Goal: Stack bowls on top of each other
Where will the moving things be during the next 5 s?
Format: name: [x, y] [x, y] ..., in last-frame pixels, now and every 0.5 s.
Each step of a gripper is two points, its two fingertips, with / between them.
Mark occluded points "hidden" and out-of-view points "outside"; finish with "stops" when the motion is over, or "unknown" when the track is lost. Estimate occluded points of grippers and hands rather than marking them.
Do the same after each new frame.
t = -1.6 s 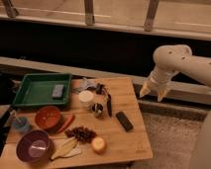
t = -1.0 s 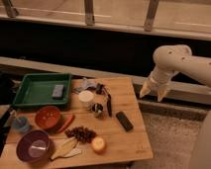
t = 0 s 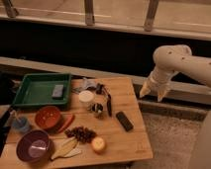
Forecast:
robot's right gripper: [142, 96]/[162, 100] [142, 96]/[162, 100] [131, 89]/[151, 91] [112, 85]/[132, 86] [88, 92]/[108, 91] [76, 97]/[95, 95] [76, 98]/[95, 96] [61, 101]/[80, 98] [53, 109]/[71, 105] [52, 111]/[69, 106] [52, 112]/[69, 106]

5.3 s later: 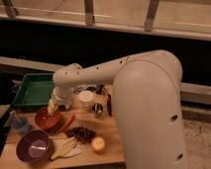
red bowl: [48, 118] [48, 118] [48, 118] [48, 118] [47, 120] [46, 121] [41, 119] [33, 119] [26, 130] [27, 139] [31, 146]
purple bowl: [34, 146] [34, 146] [34, 146] [34, 146] [33, 147] [33, 148] [32, 150] stops
robot's right gripper: [52, 112]/[69, 106] [53, 110]/[70, 104] [52, 111]/[69, 104] [53, 114]/[70, 108] [53, 114]/[67, 109] [58, 114]/[61, 113] [56, 114]/[57, 113] [49, 110]/[50, 109] [40, 119]/[42, 118] [40, 129]/[46, 126] [35, 139]/[54, 128]

